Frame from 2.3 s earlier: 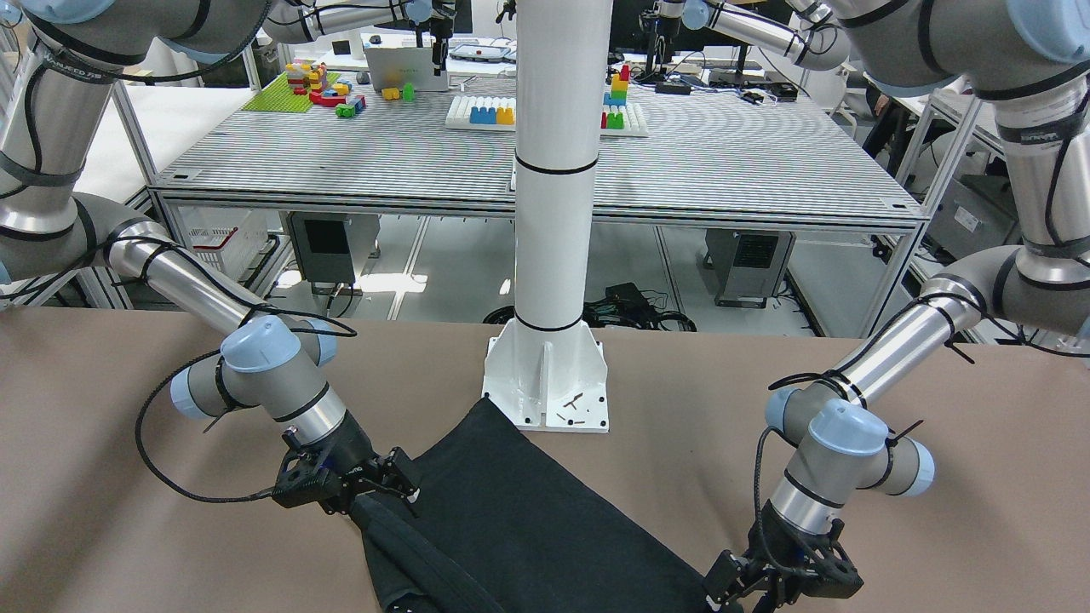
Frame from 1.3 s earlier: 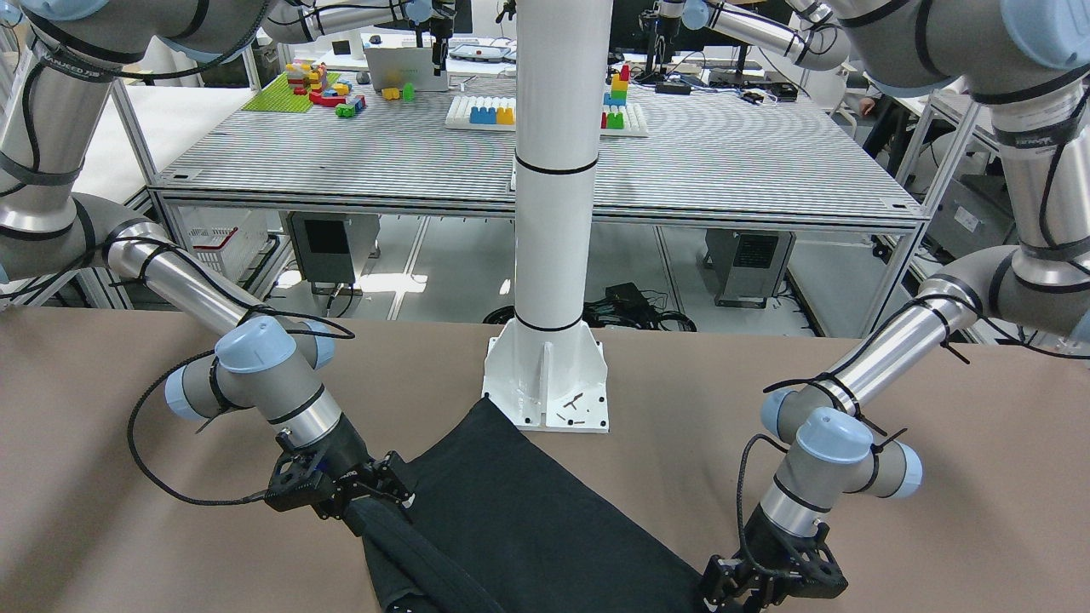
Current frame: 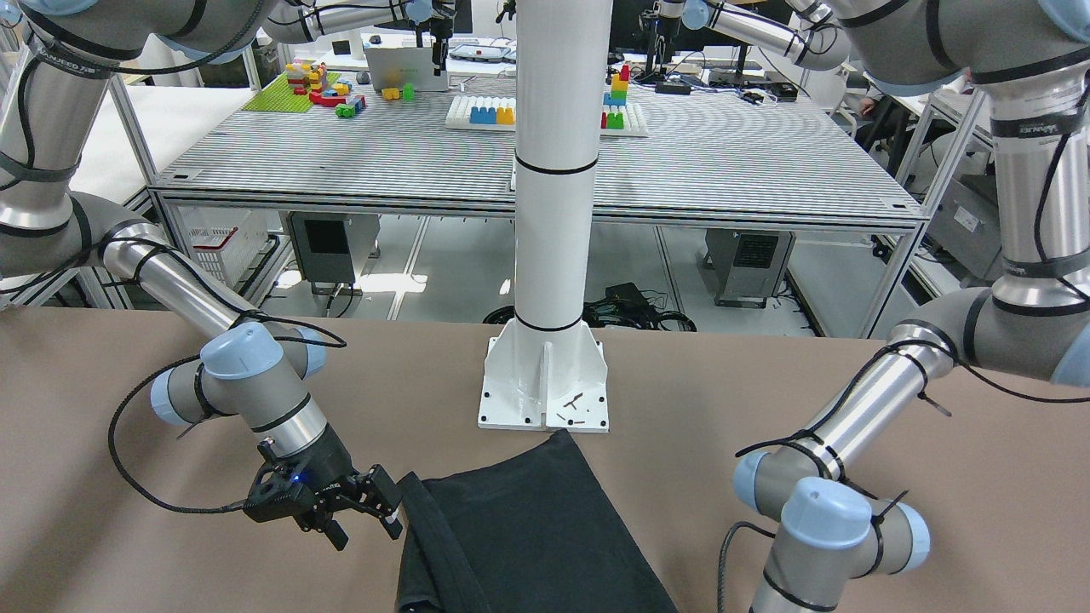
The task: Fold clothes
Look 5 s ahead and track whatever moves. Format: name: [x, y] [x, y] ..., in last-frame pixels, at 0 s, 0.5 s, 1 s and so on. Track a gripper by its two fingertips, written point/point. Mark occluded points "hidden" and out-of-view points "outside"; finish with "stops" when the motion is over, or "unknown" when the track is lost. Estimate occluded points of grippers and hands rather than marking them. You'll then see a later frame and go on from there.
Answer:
left gripper: [395, 535]/[341, 547] [394, 539]/[339, 550] [396, 541]/[340, 551] [427, 533]/[368, 547] [457, 525]/[396, 543] [481, 512]/[420, 532] [485, 481]/[434, 500] [485, 470]/[446, 486] [475, 476]/[454, 483] [464, 479]/[451, 482] [451, 481]/[443, 483]

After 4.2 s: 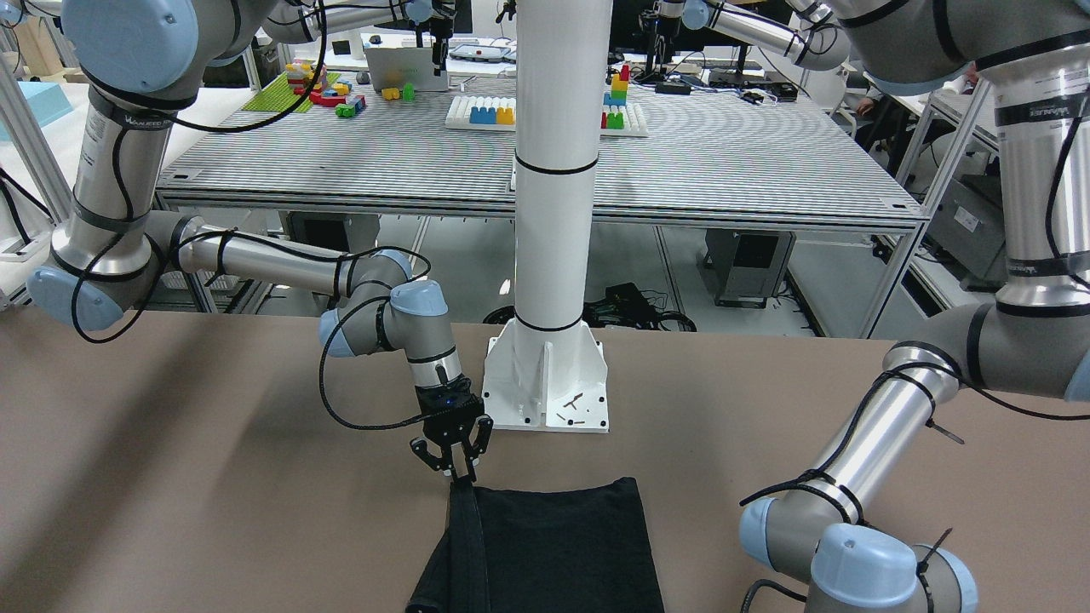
black garment: [543, 553] [543, 553] [542, 553] [536, 547] [530, 539] [526, 535] [519, 541] [510, 544] [496, 541] stops
left gripper: [472, 479]/[456, 482] [460, 480]/[449, 483] [447, 481]/[441, 483] [438, 469]/[433, 470] [431, 453]/[426, 456] [426, 446]/[421, 450] [400, 475]/[395, 478] [381, 487]/[375, 491] [372, 469]/[367, 472] [373, 472]/[358, 476] [410, 535]/[363, 539]

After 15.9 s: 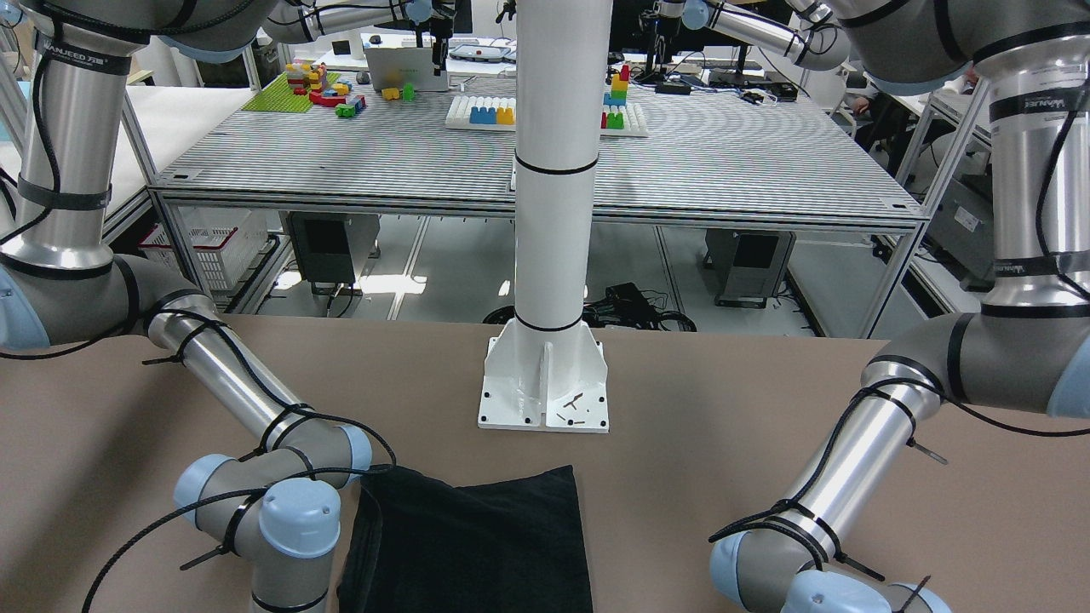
left gripper: outside outside outside outside outside [443, 584]/[378, 596] [430, 573]/[369, 584] [414, 559]/[358, 568] [398, 544]/[347, 551] [399, 528]/[352, 535] [407, 513]/[366, 520]

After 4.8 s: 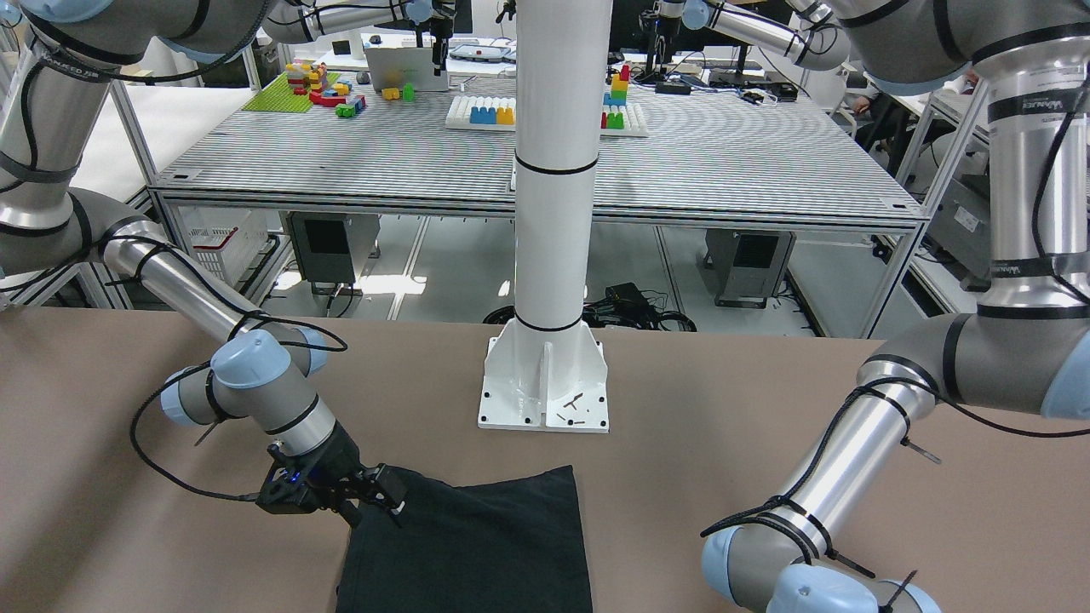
black garment: [467, 545] [467, 545] [467, 545] [474, 547] [487, 549] [500, 552] stops
left gripper: [400, 519]/[356, 526] [414, 507]/[376, 514] [427, 495]/[396, 502] [438, 492]/[413, 499] [446, 496]/[429, 501] [454, 499]/[444, 503] [461, 495]/[455, 498] [465, 487]/[460, 490] stops

